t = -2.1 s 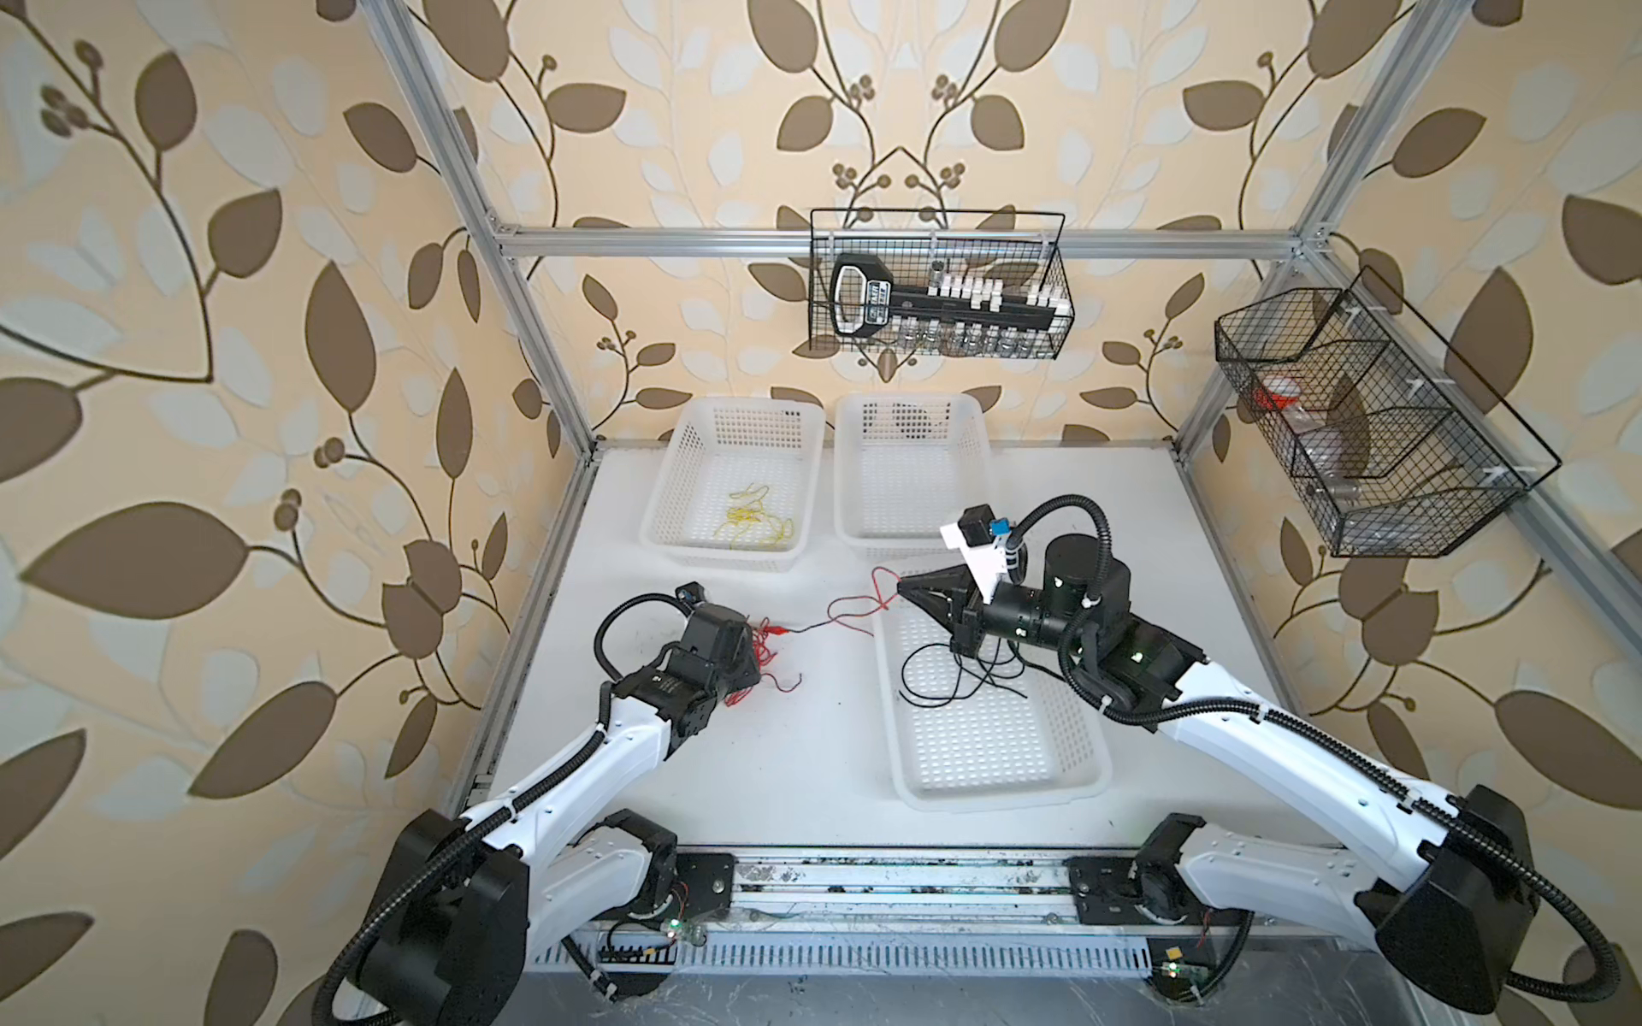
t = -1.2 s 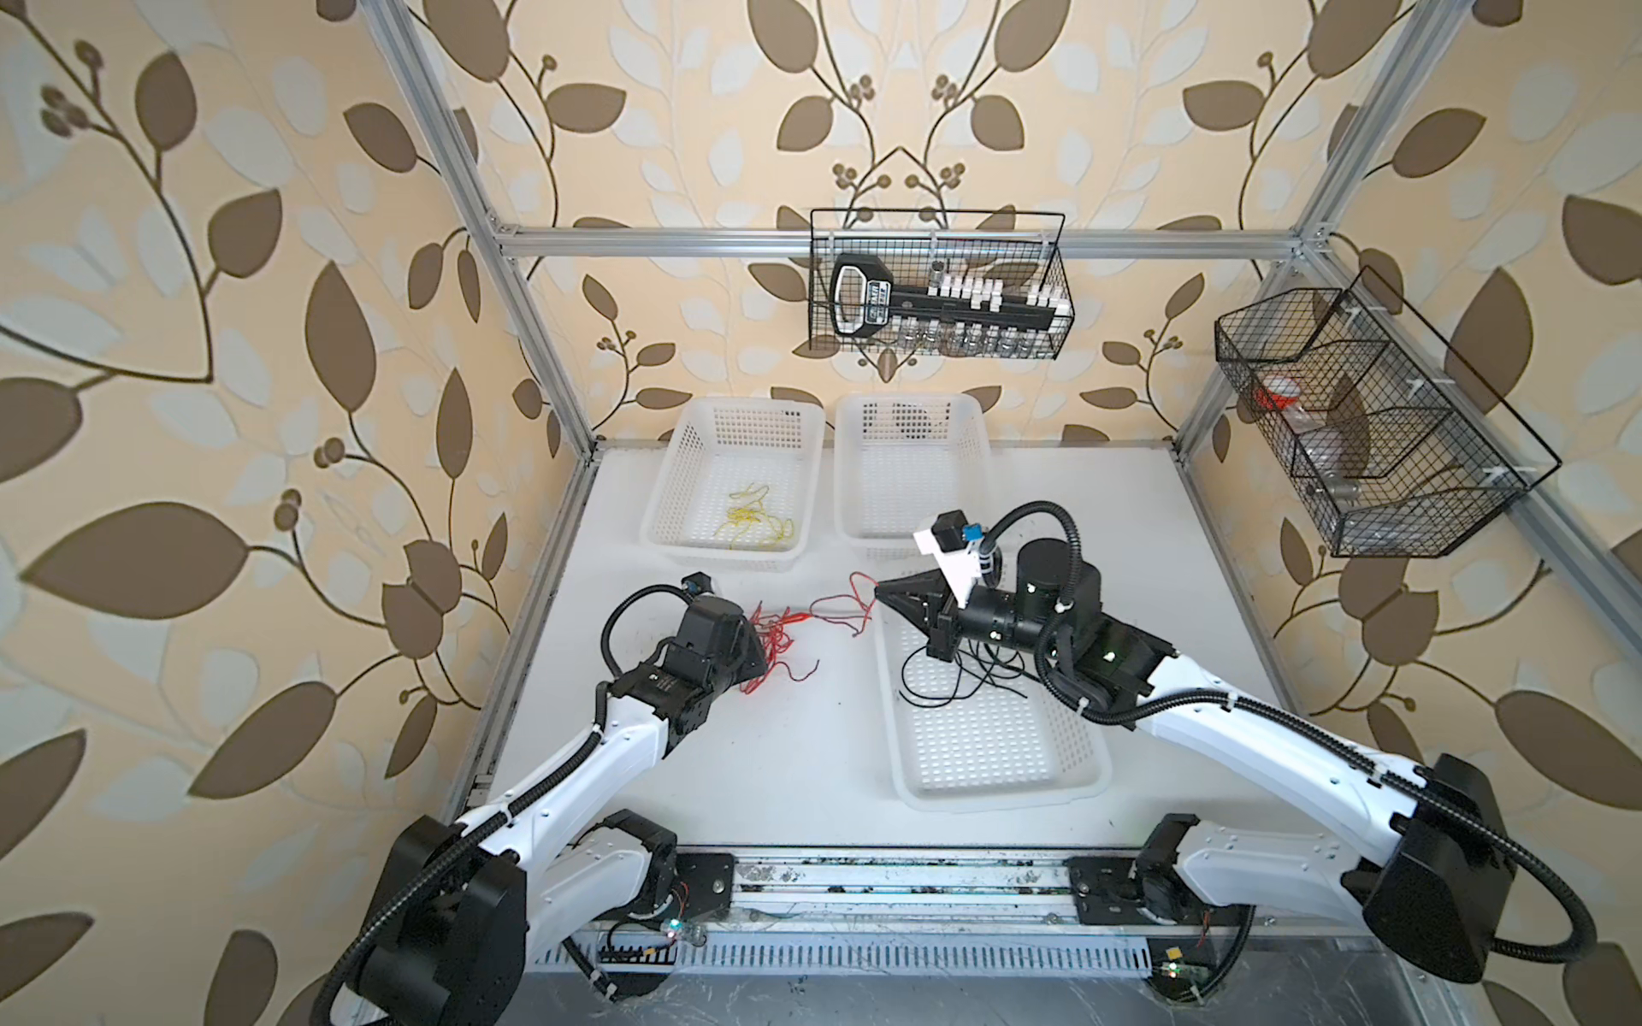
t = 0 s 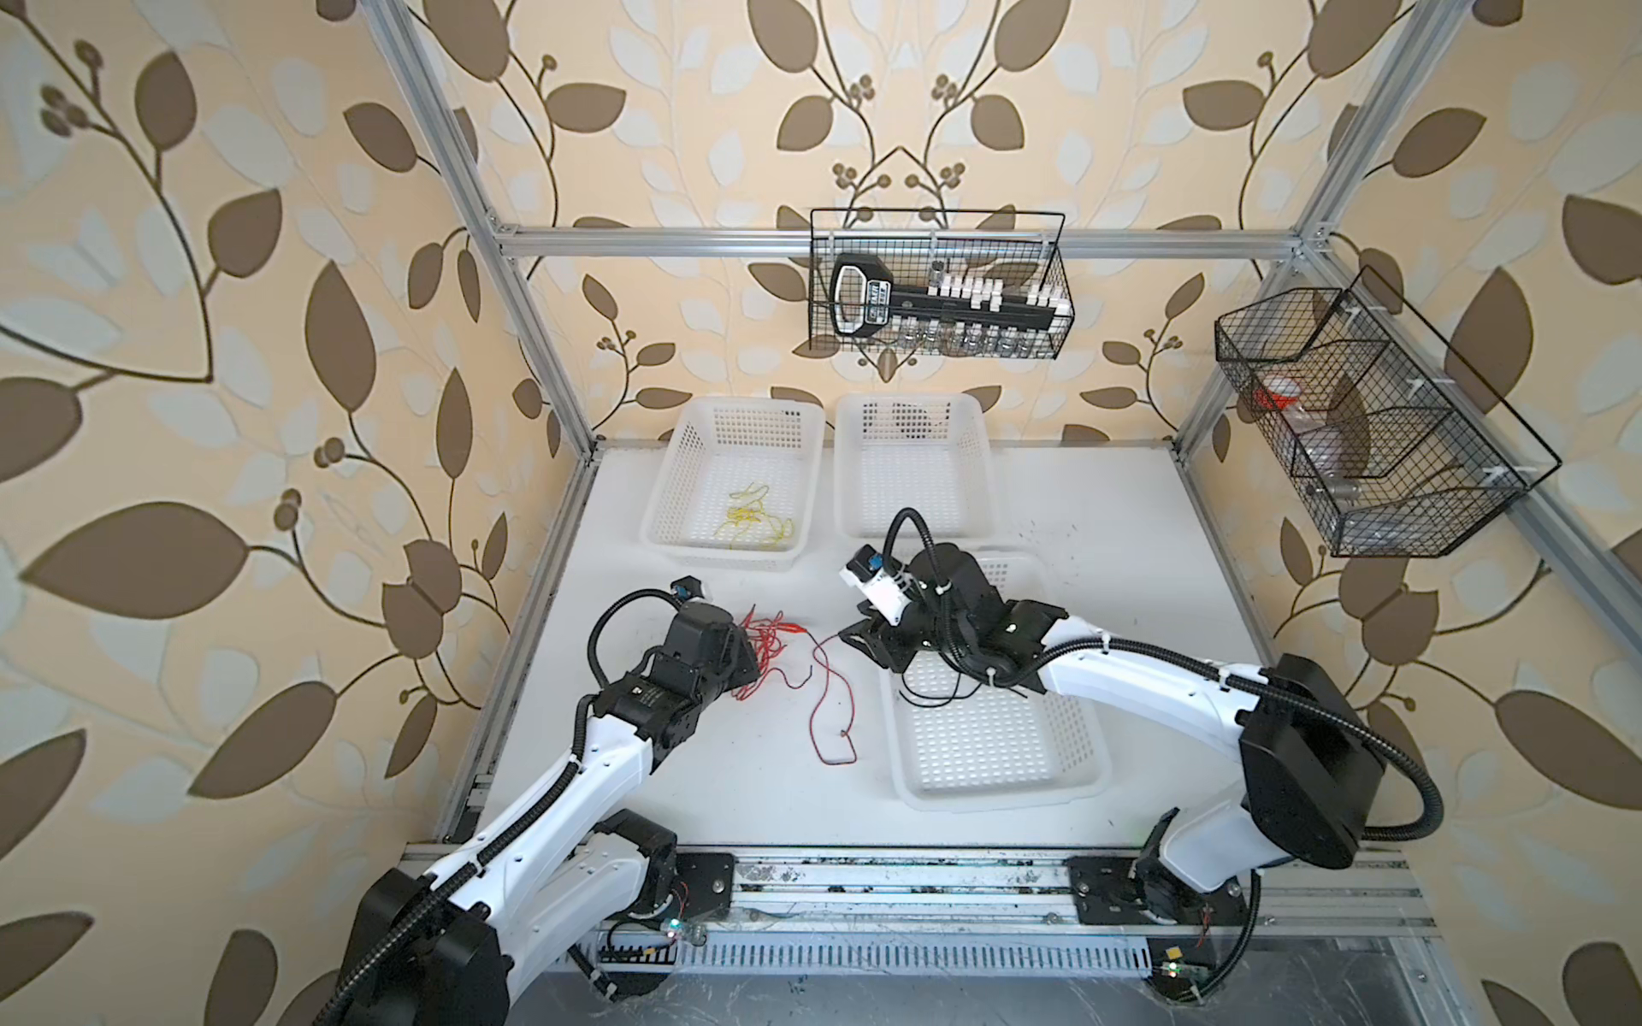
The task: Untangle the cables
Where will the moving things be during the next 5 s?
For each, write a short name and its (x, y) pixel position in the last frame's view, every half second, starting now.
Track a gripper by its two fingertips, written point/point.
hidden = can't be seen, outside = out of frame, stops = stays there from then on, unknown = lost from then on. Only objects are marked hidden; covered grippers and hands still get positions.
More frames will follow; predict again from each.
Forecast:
red cable with clip: (818, 685) (821, 690) (821, 690) (821, 690) (819, 703) (818, 712) (805, 691) (798, 645) (801, 610) (817, 597) (831, 589)
tangled red cable: (762, 649) (767, 644) (767, 642) (767, 641) (763, 646) (764, 655) (762, 652) (762, 655) (765, 675) stops
left gripper: (749, 652)/(754, 659) (752, 649)/(757, 657) (752, 647)/(757, 654) (752, 646)/(757, 654) (747, 649)/(752, 656) (744, 649)/(749, 657) (753, 645)/(758, 652) (752, 644)/(759, 653) (750, 624)/(763, 653) (770, 603)/(780, 642) (816, 608)/(813, 654)
right gripper: (839, 634)/(854, 649) (803, 631)/(818, 646) (789, 624)/(805, 640) (788, 619)/(801, 634) (783, 631)/(796, 645) (791, 640)/(798, 649) (777, 608)/(780, 616) (782, 566)/(785, 573) (802, 528)/(805, 535) (829, 518)/(832, 525) (839, 512)/(842, 520)

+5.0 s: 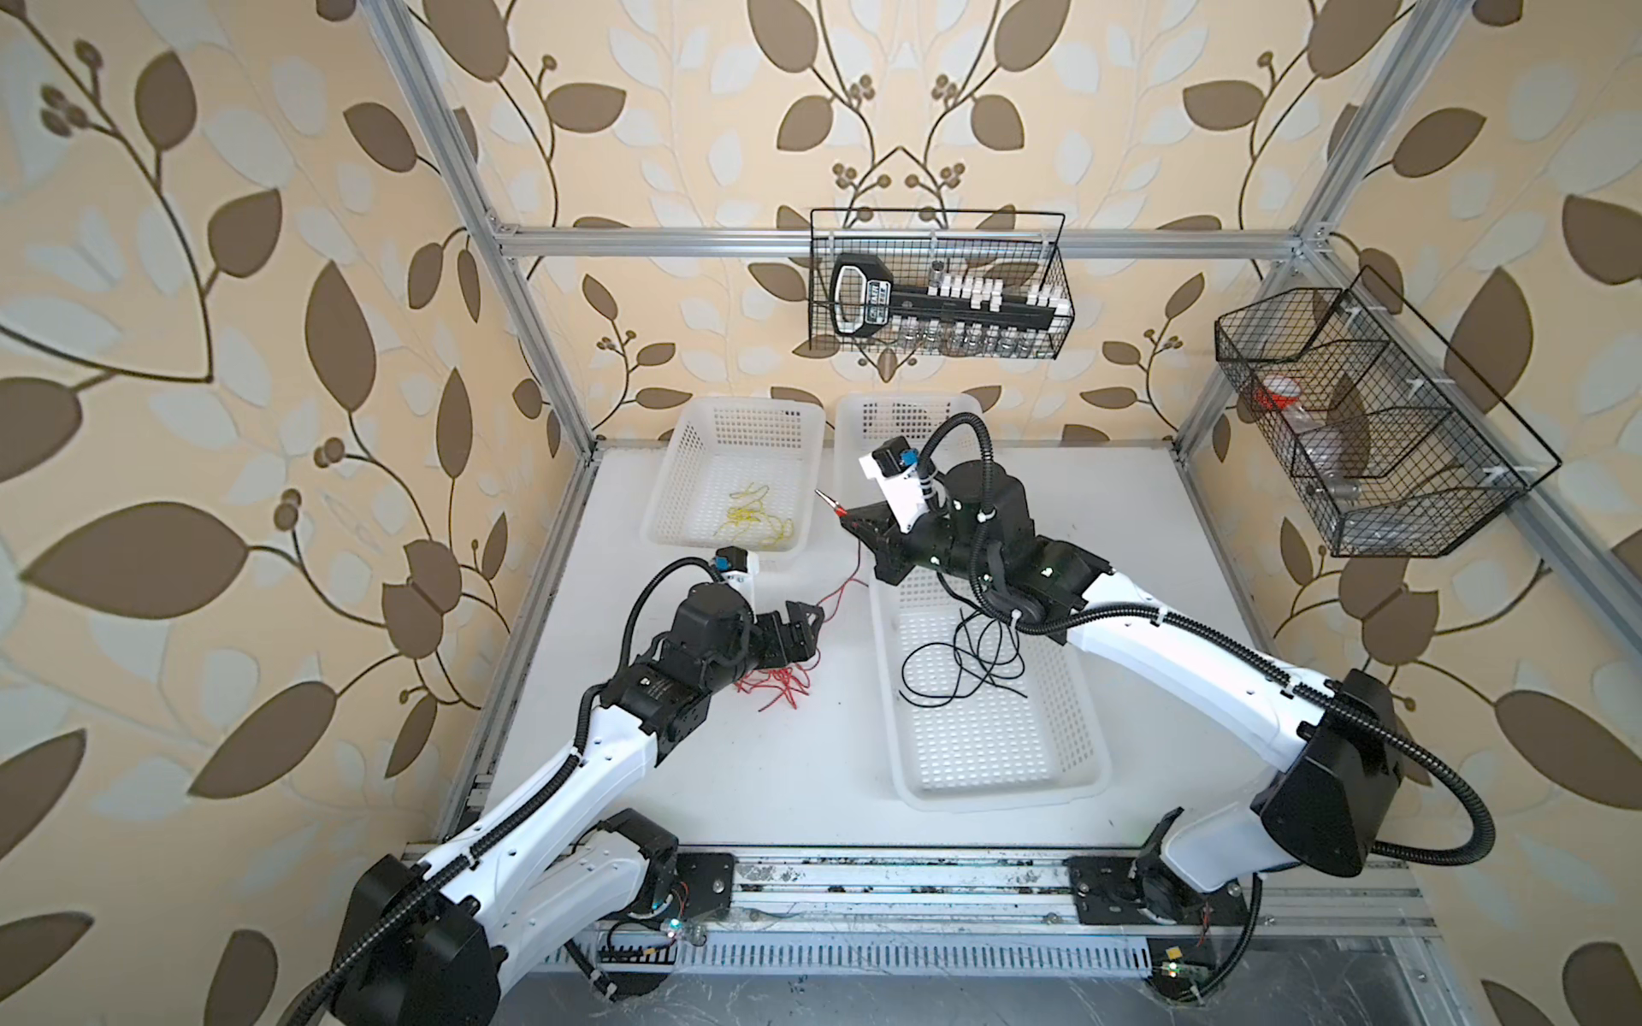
red cable with clip: (831, 590) (834, 581) (838, 573) (835, 564) (828, 562) (822, 560) (807, 551) (814, 551) (821, 557) (826, 562) (854, 549)
tangled red cable: (775, 680) (782, 673) (790, 667) (805, 648) (814, 634) (814, 633) (808, 633) (821, 642) stops
left gripper: (816, 608)/(813, 654) (821, 610)/(815, 654) (827, 612)/(818, 654) (814, 609)/(812, 632) (795, 582)/(797, 593) (793, 565)/(795, 575) (797, 539)/(799, 547) (819, 543)/(820, 551) (824, 544)/(824, 551) (826, 546)/(826, 557) (834, 567)/(821, 610)
right gripper: (839, 513)/(842, 521) (843, 503)/(846, 511) (848, 494)/(850, 501) (854, 497)/(857, 504) (863, 531)/(866, 541) (851, 577)/(855, 593) (824, 622)/(836, 638) (815, 589)/(834, 594) (839, 536)/(836, 569) (829, 541)/(834, 554) (849, 510)/(852, 521)

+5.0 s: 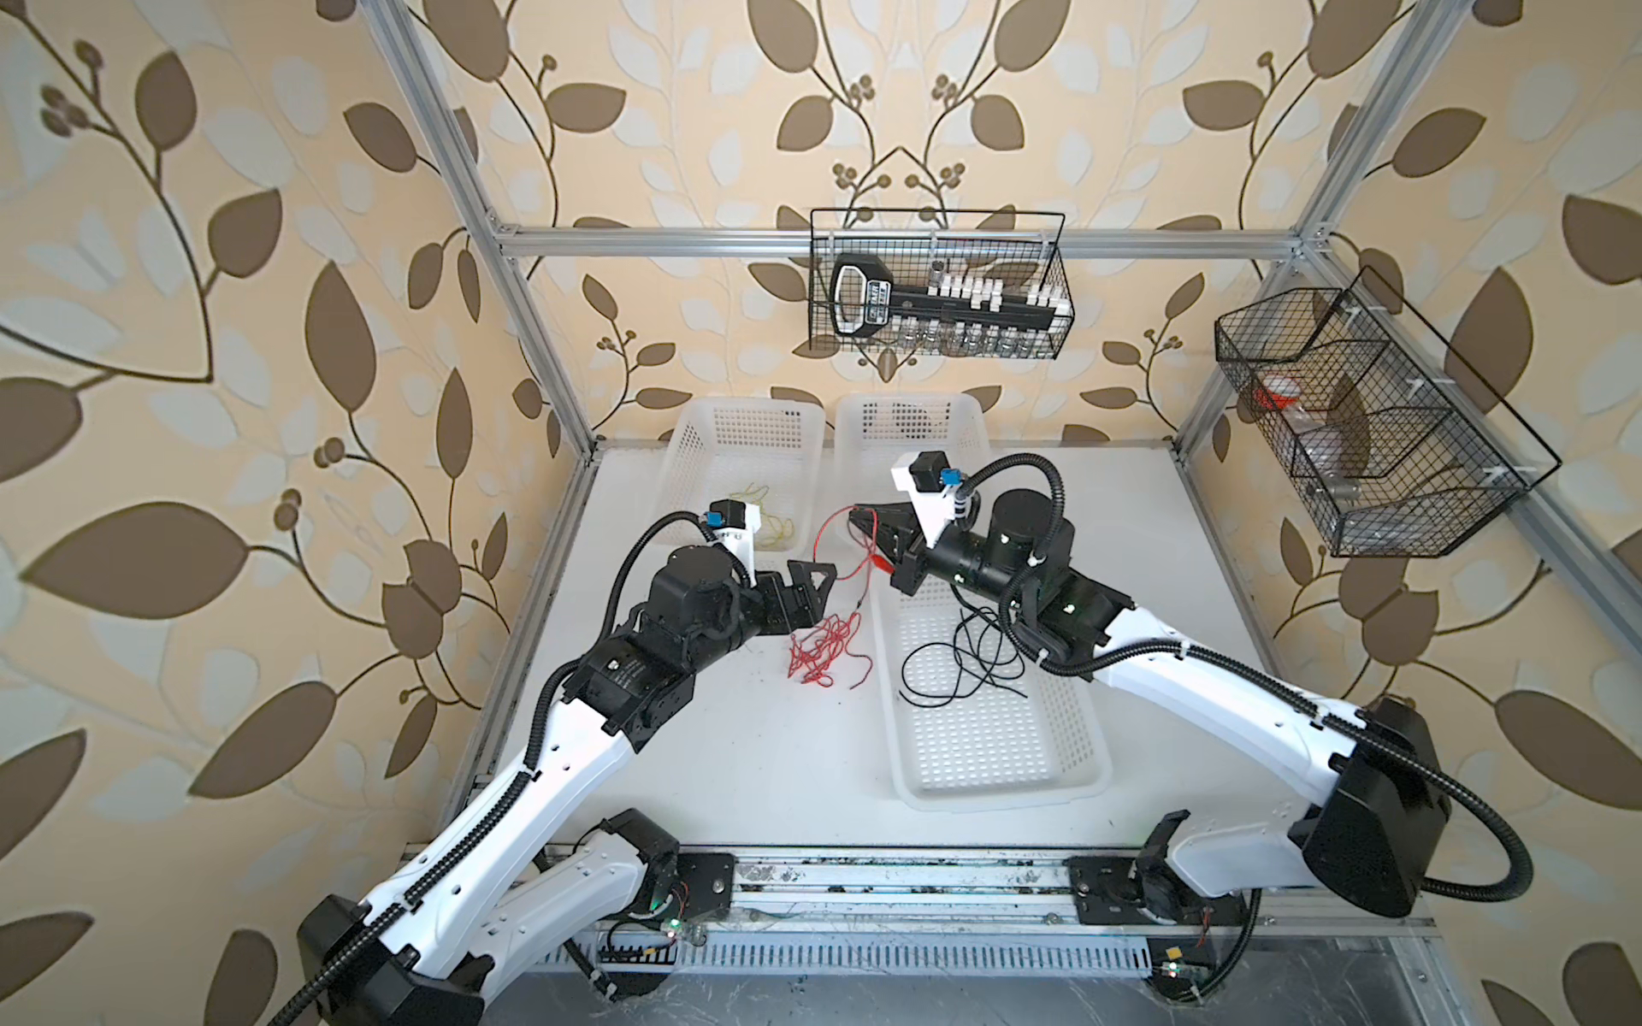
red cable with clip: (854, 549) (857, 541) (877, 446) (893, 482) (899, 492) (905, 501) stops
left gripper: (834, 567)/(821, 610) (829, 580)/(818, 623) (818, 600)/(811, 644) (818, 613)/(813, 657) (816, 621)/(813, 664) (814, 629)/(813, 671) (810, 638)/(810, 672) (801, 648)/(801, 666) (787, 647)/(787, 658) stops
right gripper: (849, 510)/(852, 521) (862, 503)/(865, 513) (890, 416)/(893, 426) (900, 464)/(903, 477) (894, 492)/(902, 509) (887, 520)/(901, 540) (865, 565)/(882, 589) (849, 591)/(867, 615) (838, 604)/(856, 625) (829, 616)/(844, 634) (824, 620)/(836, 635)

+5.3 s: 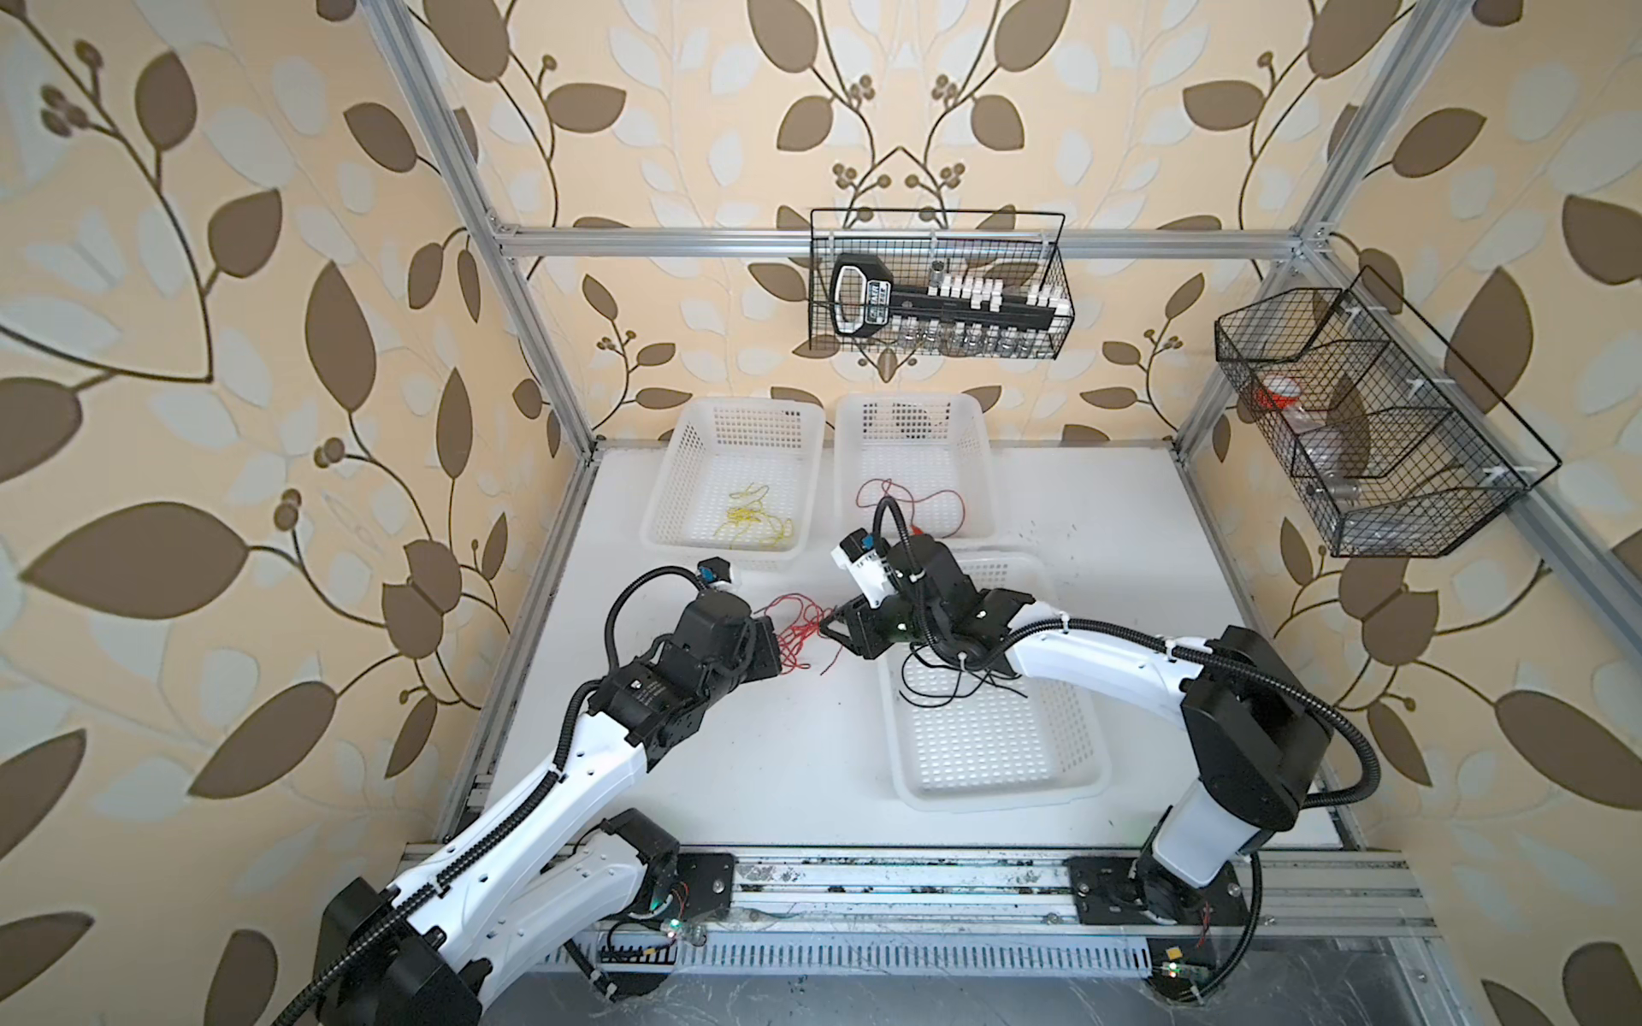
tangled red cable: (798, 634) (799, 624) (800, 616) (829, 593) (859, 580) (857, 591) (823, 648) (818, 708) stops
left gripper: (775, 641)/(775, 652) (772, 639)/(773, 649) (770, 636)/(772, 646) (730, 630)/(734, 638) (704, 627)/(709, 635) (699, 632)/(706, 639) (704, 622)/(718, 643) (722, 603)/(744, 644) (748, 618)/(766, 657) (777, 642)/(790, 676) (806, 667)/(813, 695)
right gripper: (821, 623)/(831, 636) (824, 615)/(830, 626) (829, 608)/(831, 616) (878, 587)/(881, 595) (928, 569)/(930, 577) (929, 573)/(932, 581) (870, 594)/(879, 608) (841, 605)/(860, 626) (842, 614)/(863, 633) (857, 616)/(876, 637) (872, 618)/(890, 641)

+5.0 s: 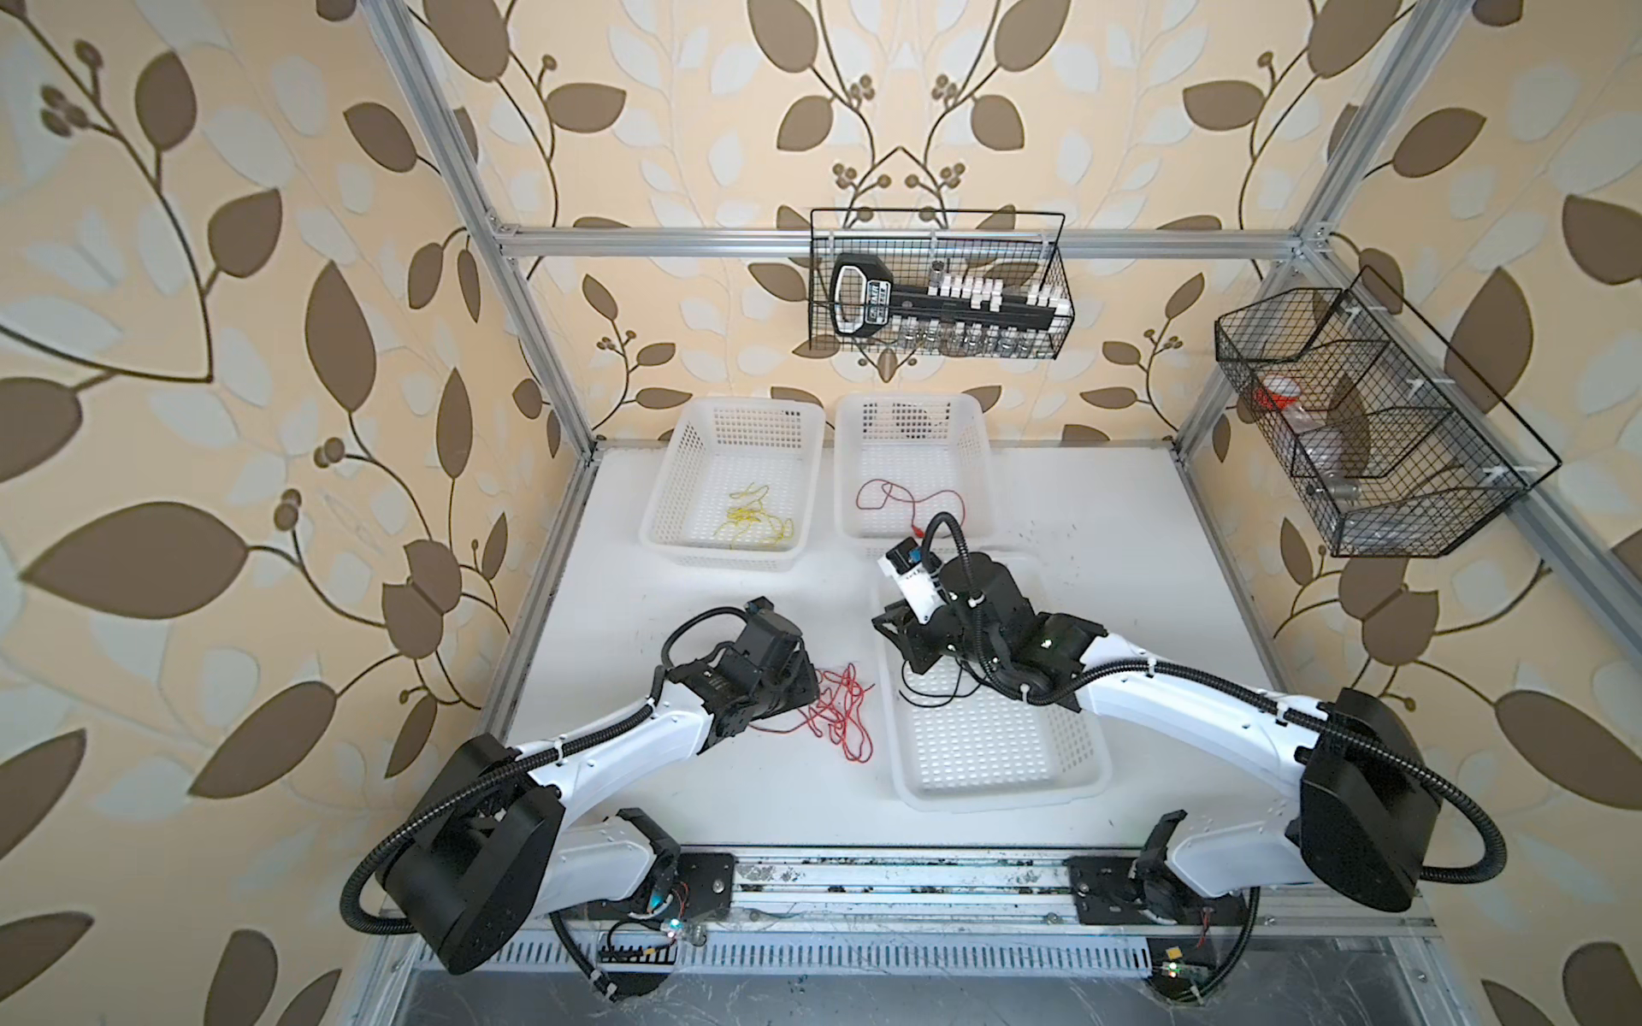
tangled red cable: (818, 708) (824, 693) (816, 667) (813, 659) (805, 639) (802, 617) (820, 602) (814, 611) (819, 612) (843, 602) (824, 611)
left gripper: (806, 667)/(813, 695) (803, 667)/(806, 675) (785, 646)/(788, 654) (783, 641)/(785, 649) (764, 643)/(768, 650) (740, 643)/(745, 651) (716, 643)/(721, 650) (713, 647)/(718, 655) stops
right gripper: (872, 618)/(890, 641) (875, 616)/(893, 639) (849, 654)/(867, 672) (821, 659)/(839, 672) (848, 622)/(857, 632) (892, 582)/(895, 590) (964, 551)/(967, 559) (953, 564)/(956, 571) (971, 563)/(973, 570) (1032, 538)/(1035, 546) (979, 556)/(981, 564)

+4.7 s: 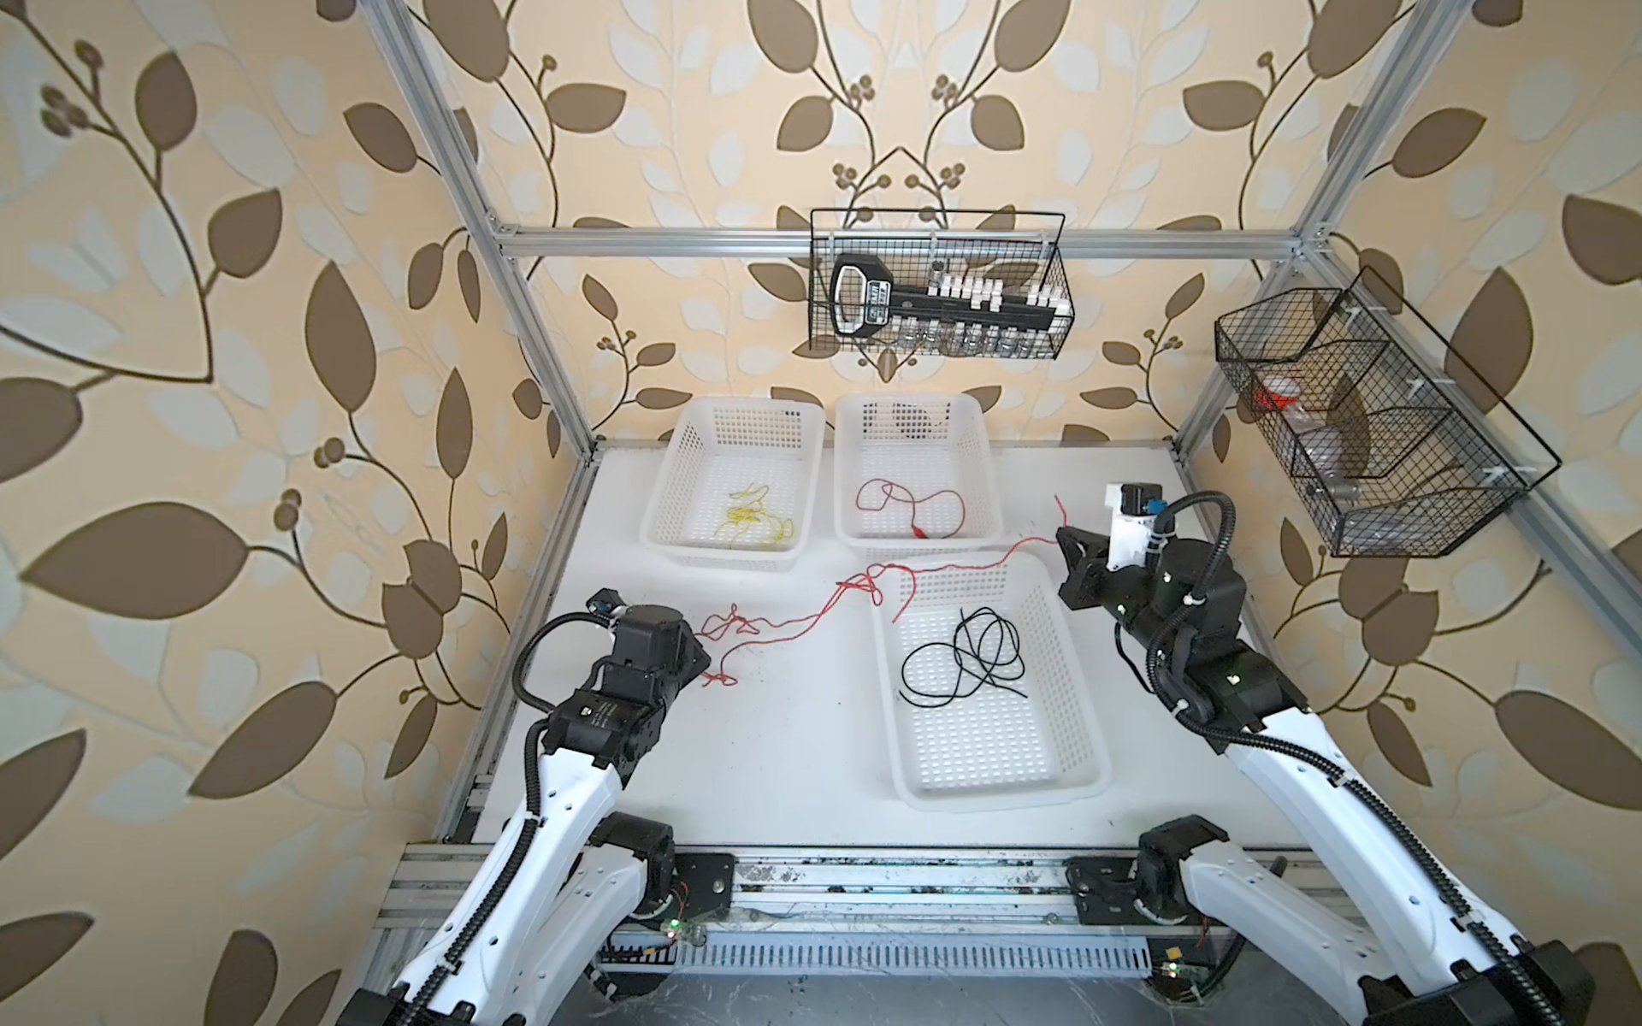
tangled red cable: (852, 598) (806, 621) (785, 644) (775, 636) (783, 641) (789, 628) (783, 616) (770, 600) (783, 605) (798, 610) (800, 613)
left gripper: (700, 646)/(706, 654) (700, 646)/(706, 654) (700, 644)/(706, 652) (698, 641)/(703, 649) (709, 630)/(714, 638) (717, 603)/(722, 611) (699, 600)/(705, 608) (680, 593)/(685, 600) (688, 585)/(693, 593) stops
right gripper: (1057, 528)/(1060, 536) (926, 575)/(929, 582) (834, 649)/(839, 657) (813, 664)/(824, 682) (808, 652)/(826, 657) (793, 622)/(818, 593) (823, 587)/(847, 582) (885, 569)/(911, 562) (813, 592)/(837, 582) (754, 585)/(777, 575) (735, 599)/(758, 584)

